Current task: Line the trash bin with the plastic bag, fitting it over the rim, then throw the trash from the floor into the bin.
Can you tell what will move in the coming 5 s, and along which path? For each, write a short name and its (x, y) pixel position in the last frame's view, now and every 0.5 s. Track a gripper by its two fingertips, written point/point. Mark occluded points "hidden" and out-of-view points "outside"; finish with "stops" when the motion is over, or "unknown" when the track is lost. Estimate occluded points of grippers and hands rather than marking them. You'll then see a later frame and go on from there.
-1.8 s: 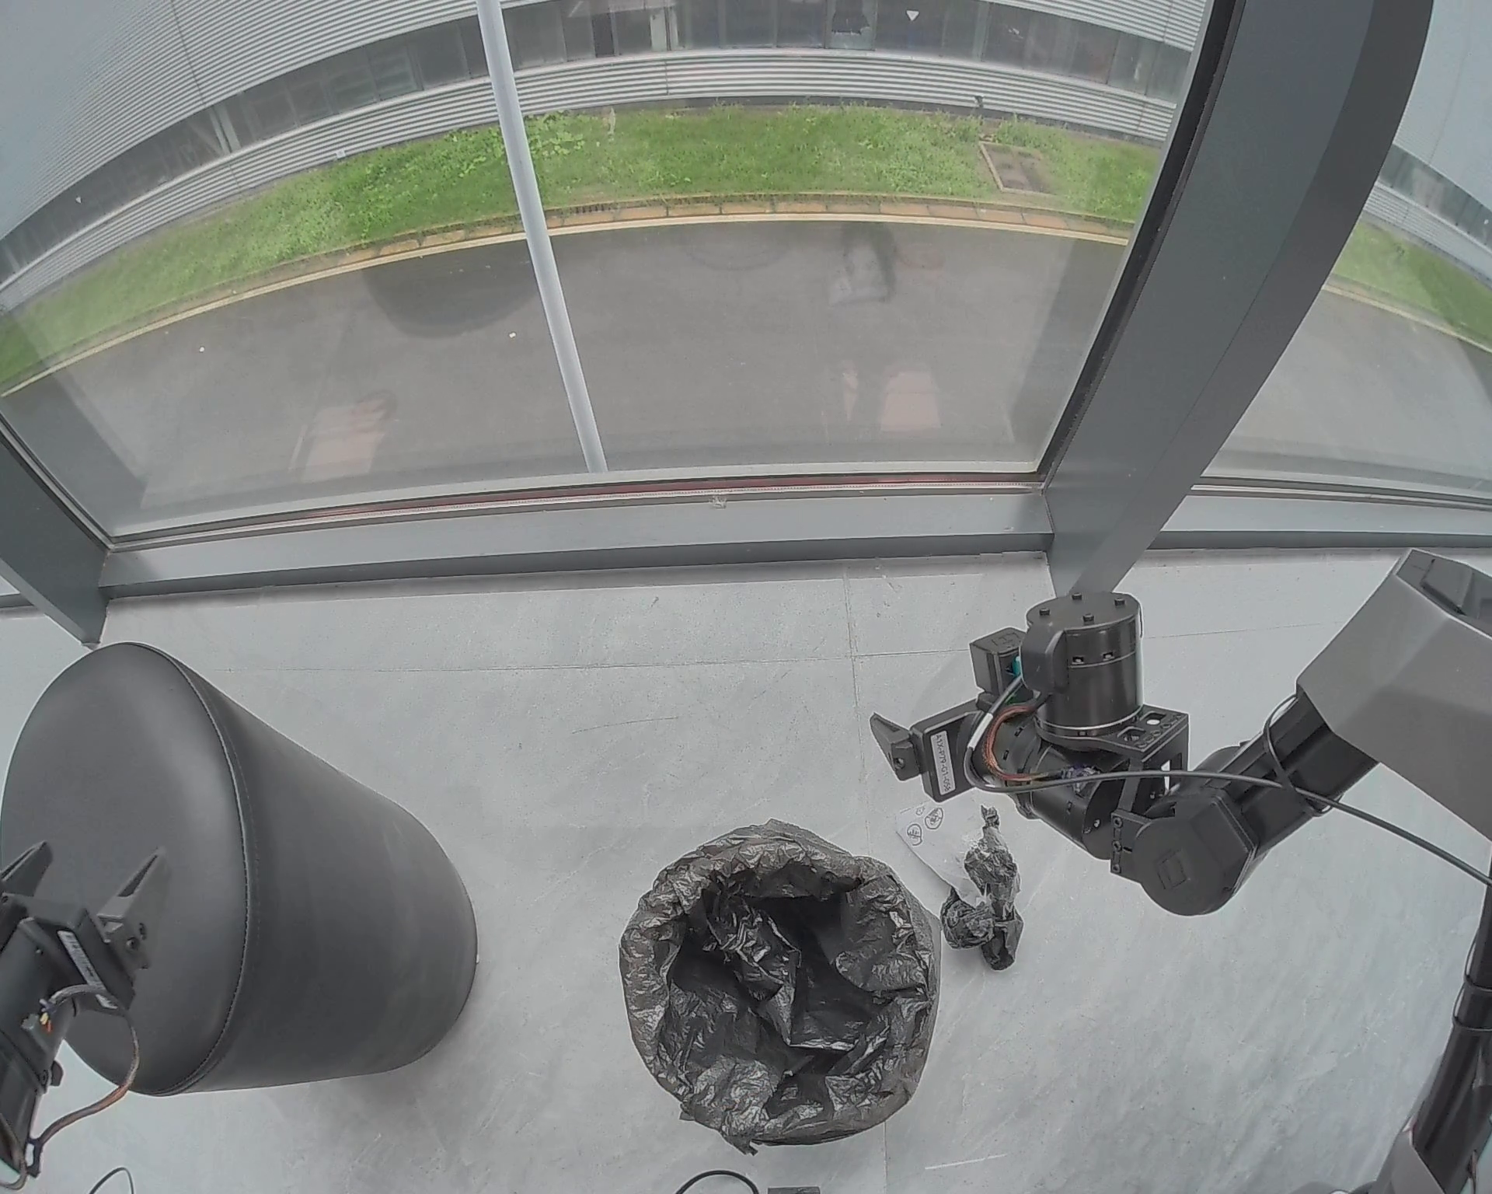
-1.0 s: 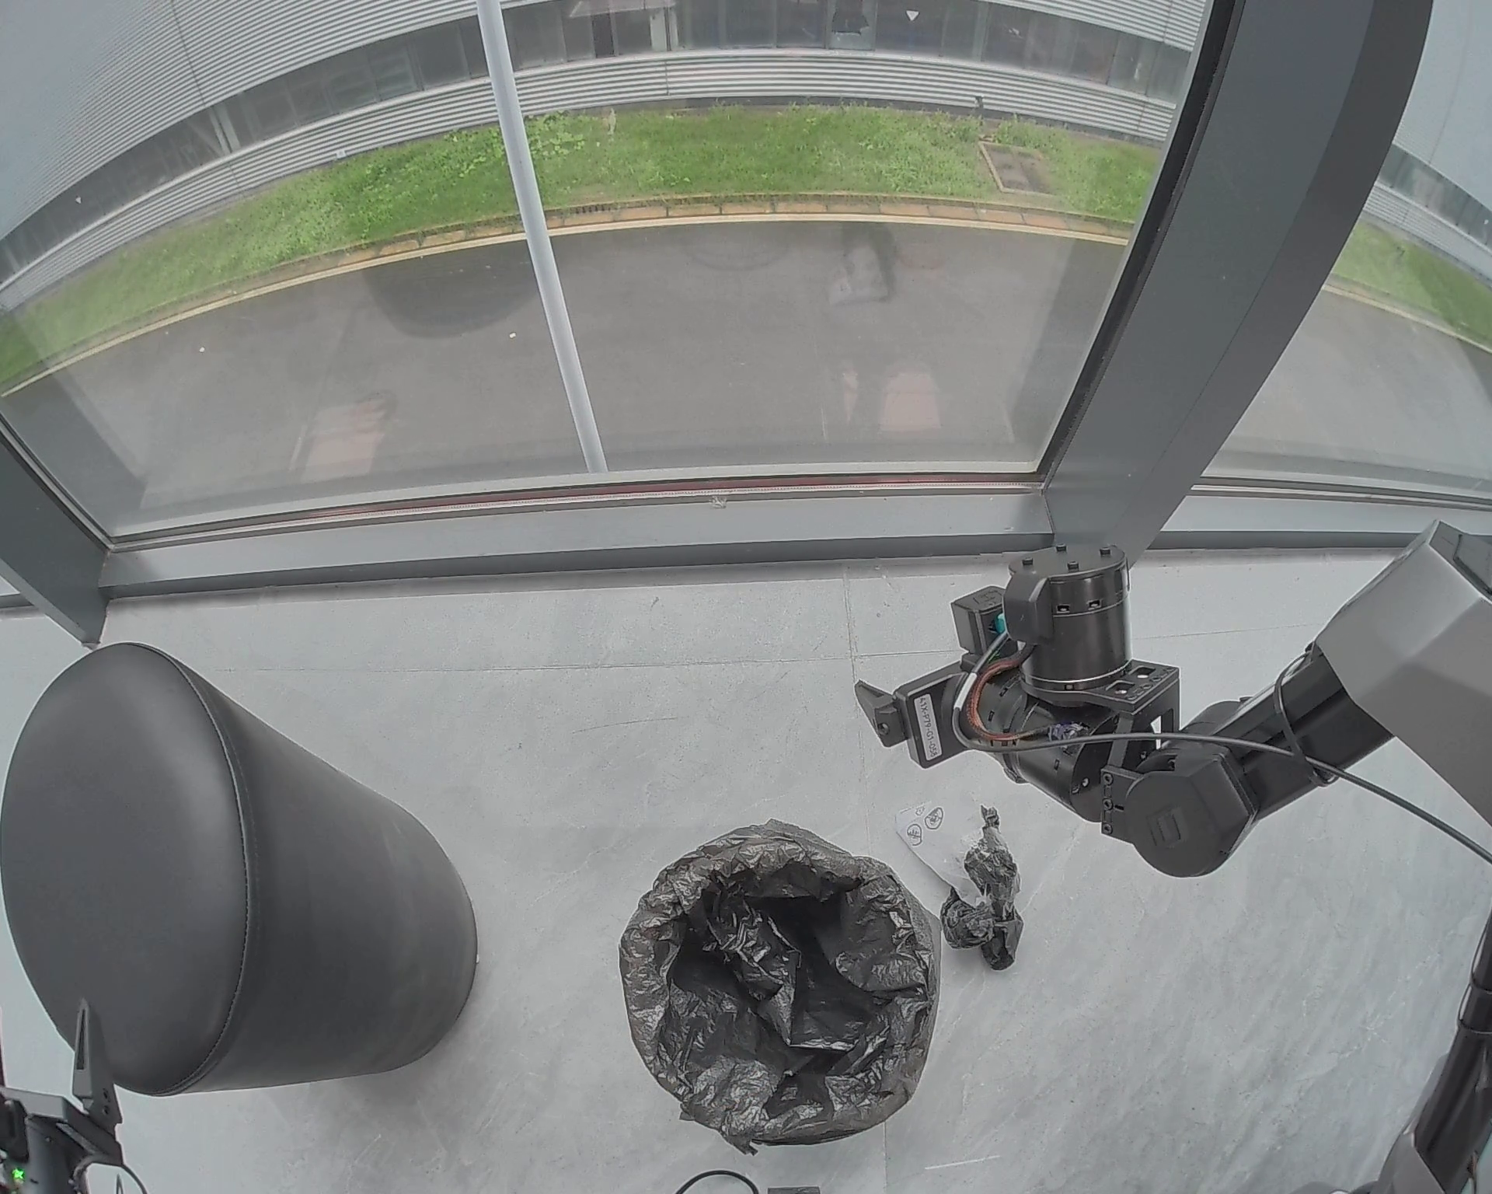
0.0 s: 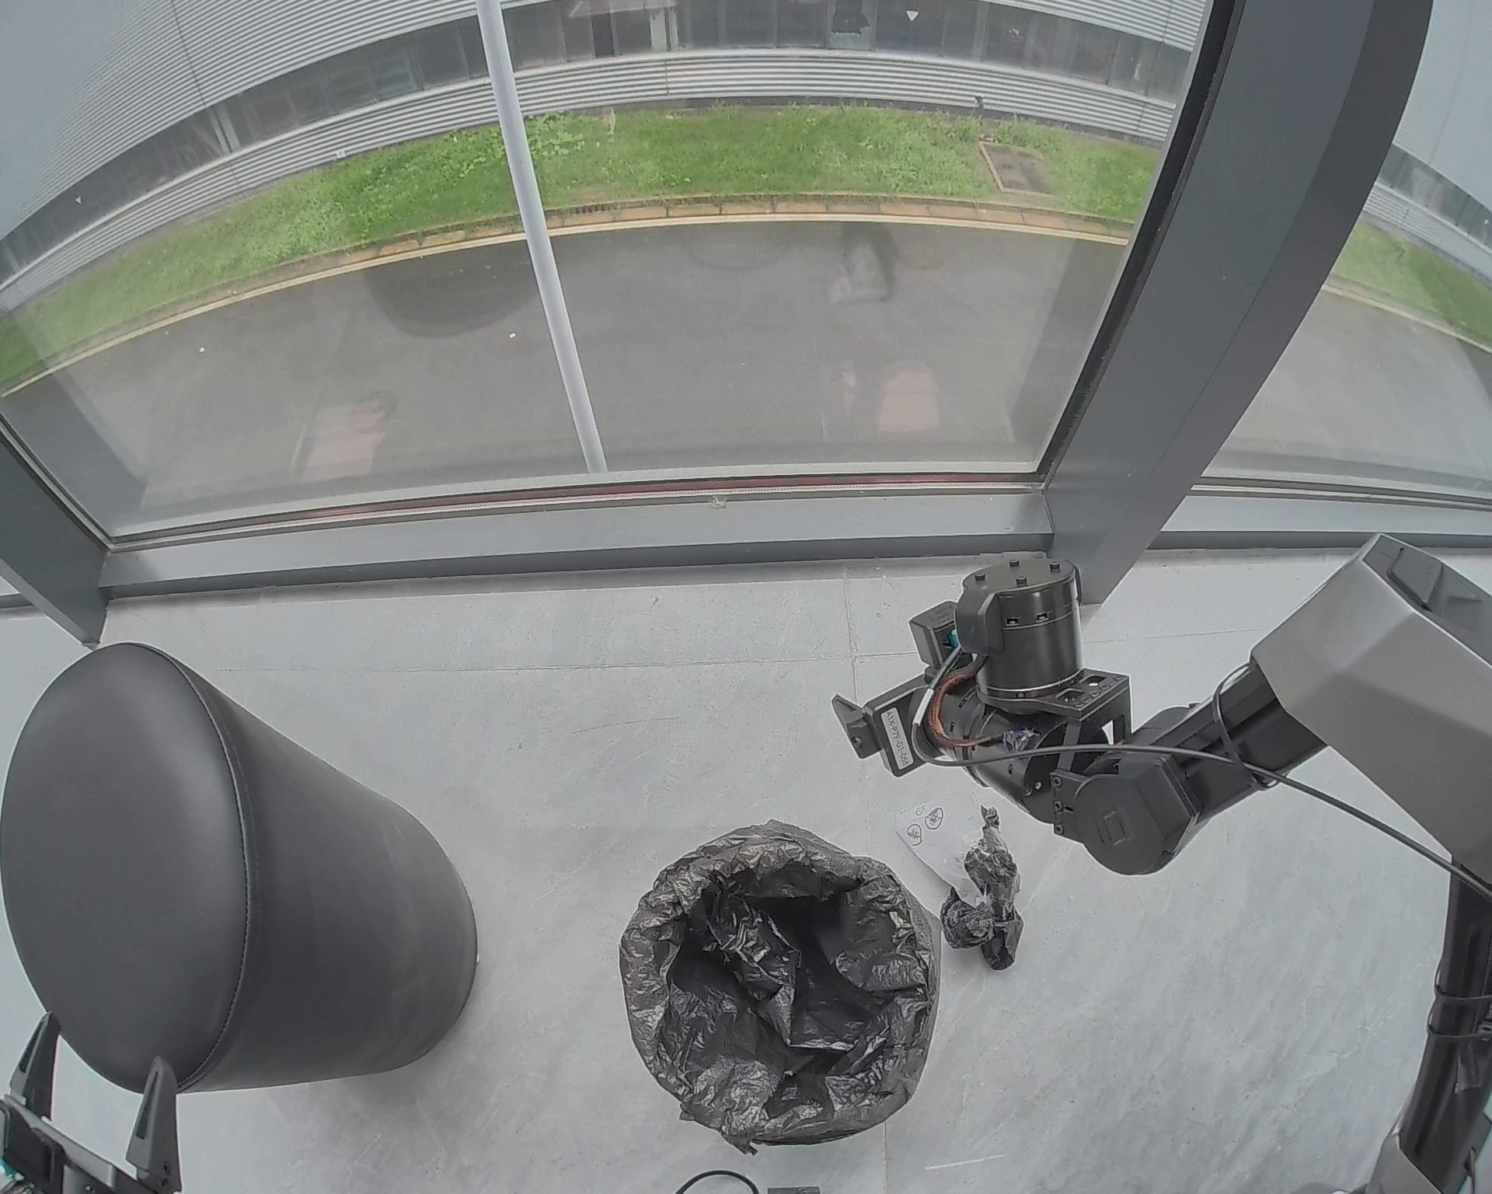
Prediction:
crumpled black plastic bag: (986, 903) (986, 903) (986, 903) (986, 903) (982, 914) (978, 928) (975, 954) (981, 984) (995, 1003) (1007, 921) (988, 849)
white printed plastic wrapper: (940, 849) (940, 849) (940, 849) (940, 849) (942, 853) (946, 857) (960, 881) hidden hidden hidden hidden
robot's left gripper: (65, 1022)/(169, 1066) (77, 1025)/(180, 1075) (90, 1028)/(198, 1089) stops
robot's right gripper: (843, 701)/(953, 646) (876, 707)/(973, 659) (867, 716)/(956, 671) (891, 754)/(973, 712) (892, 791)/(971, 748) (919, 885)/(993, 837) (951, 930)/(1000, 903) (990, 963)/(999, 958) (1014, 980)/(1023, 975) (1022, 894)/(1032, 889) (1035, 797)/(1045, 790)

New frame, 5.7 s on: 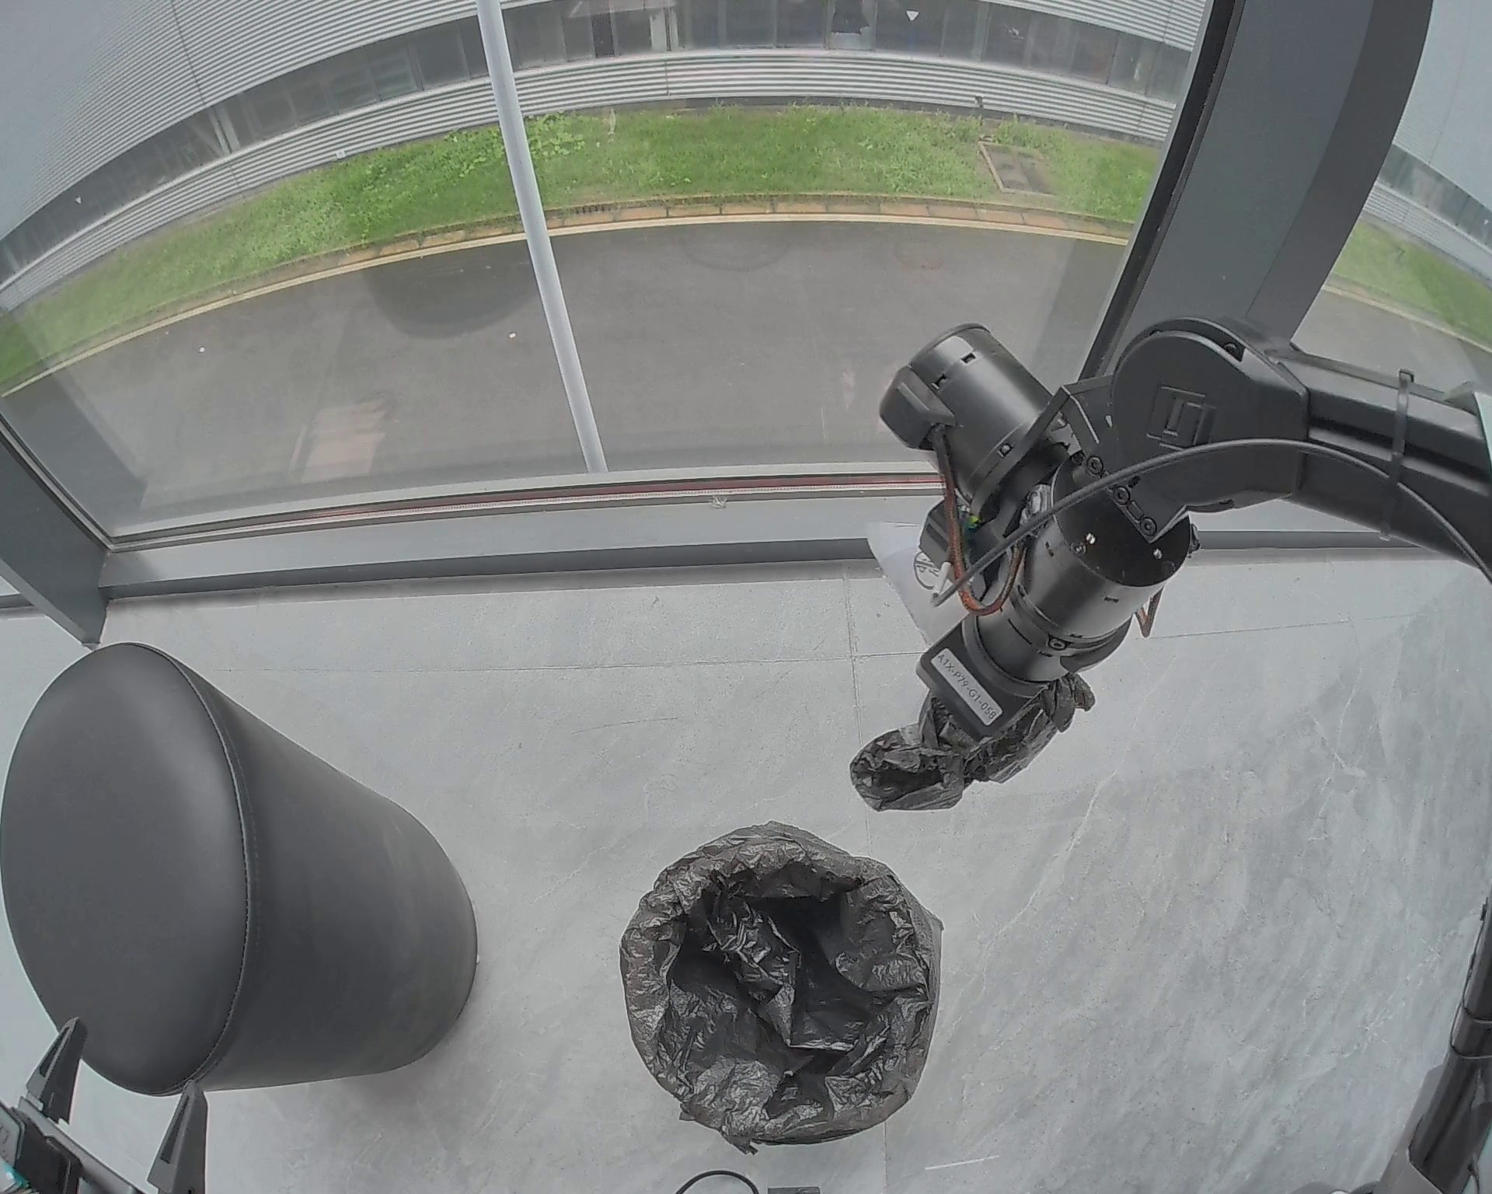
crumpled black plastic bag: (961, 749) (816, 863) (781, 954) (807, 998) (818, 1002) (821, 1003) (817, 1005) stops
white printed plastic wrapper: (940, 599) (748, 693) hidden hidden hidden (765, 928) (780, 934) (795, 941) stops
robot's right gripper: (977, 685)/(990, 674) (827, 777)/(840, 760) (753, 862)/(765, 848) (792, 931)/(801, 918) (799, 942)/(812, 923) (767, 983)/(837, 886) (747, 981)/(819, 884) (775, 947)/(791, 925) (776, 934)/(779, 931) (753, 925)/(756, 921) (767, 923)/(770, 920)

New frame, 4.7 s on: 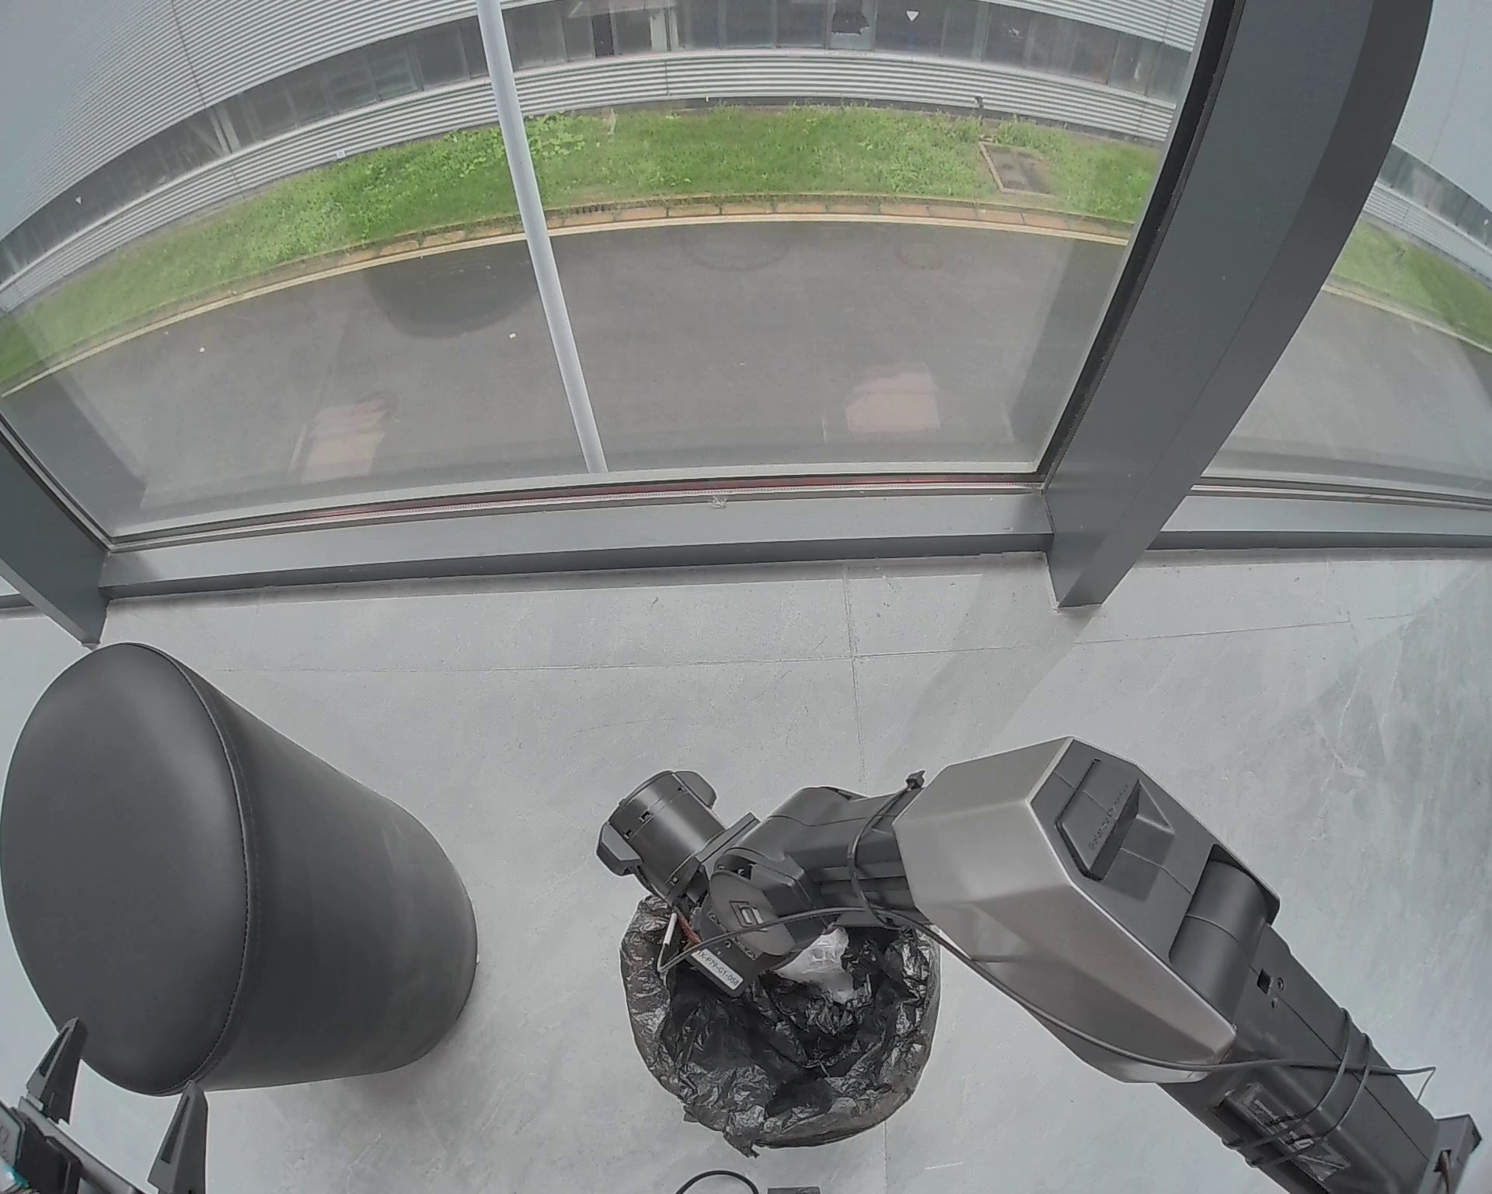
robot's right gripper: (761, 920)/(764, 916) (770, 932)/(773, 929) (765, 931)/(768, 928) (780, 947)/(783, 944) (788, 990)/(791, 986) (807, 1001)/(810, 998) (819, 1000)/(822, 997) (818, 993)/(820, 989) (796, 948)/(799, 944) (887, 754)/(891, 749) (1339, 502)/(1343, 499)

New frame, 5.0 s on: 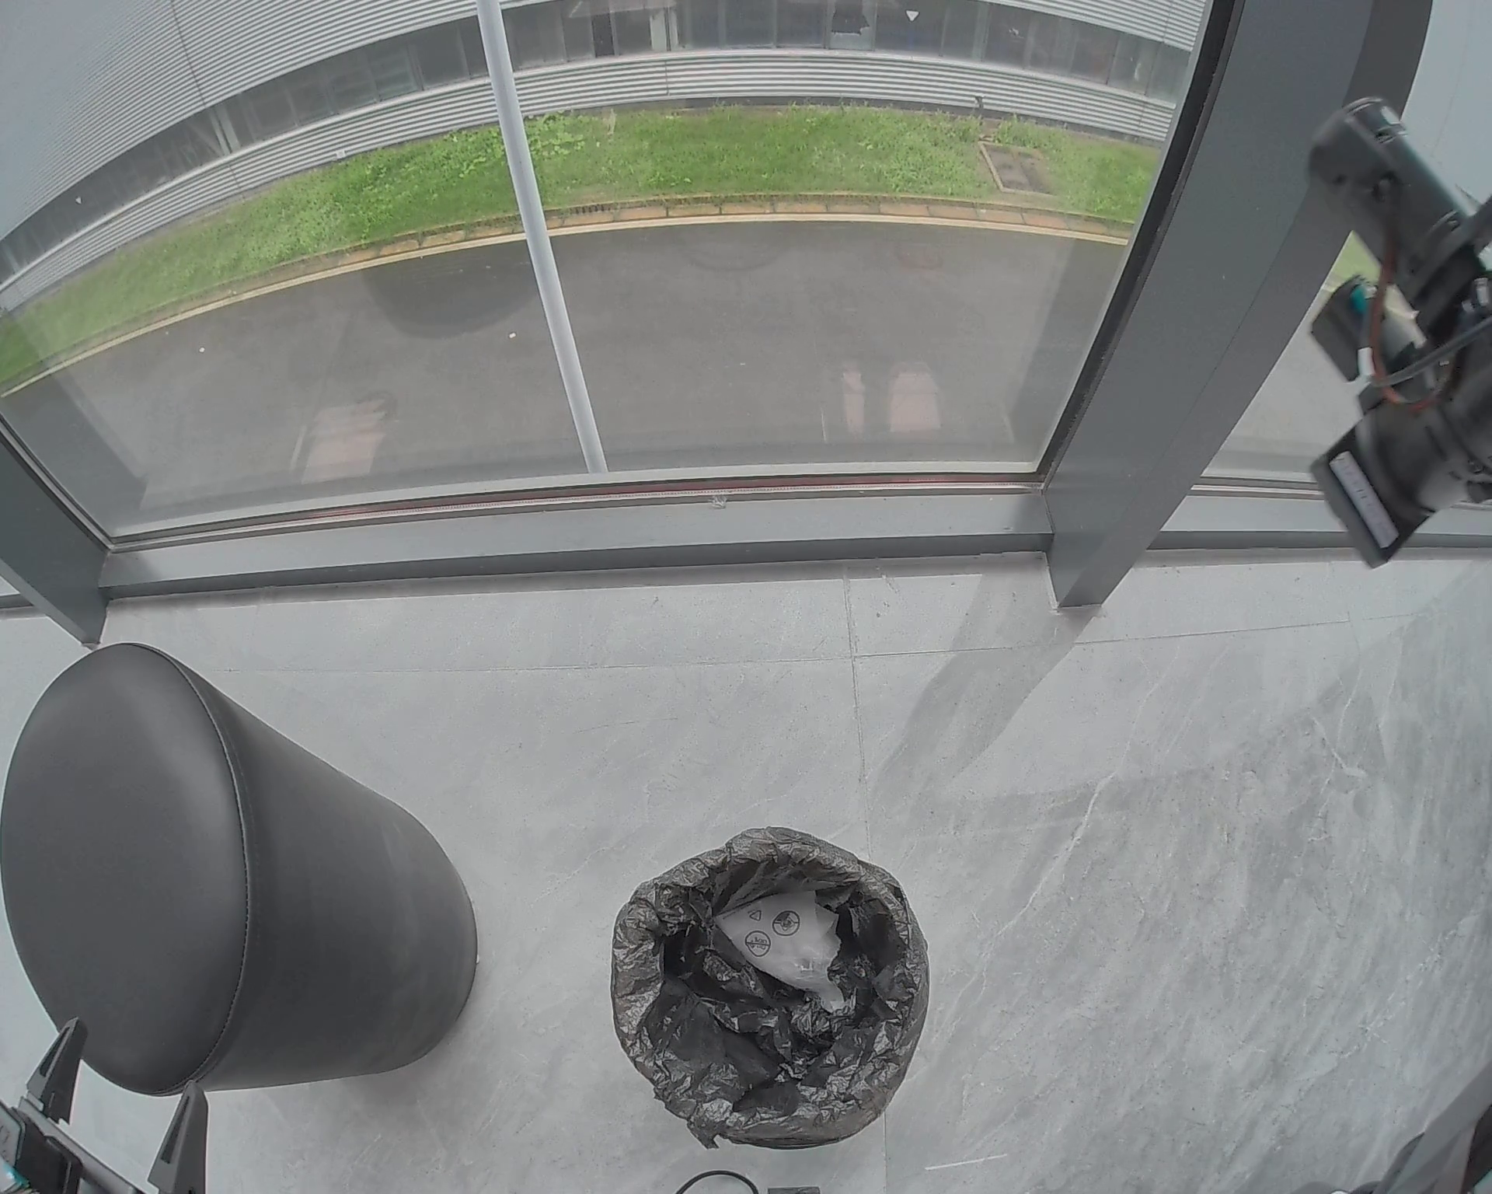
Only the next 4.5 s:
robot's right gripper: (1339, 502)/(1343, 499) outside outside outside outside outside outside outside (1467, 954)/(1470, 952) (1451, 972)/(1454, 970)

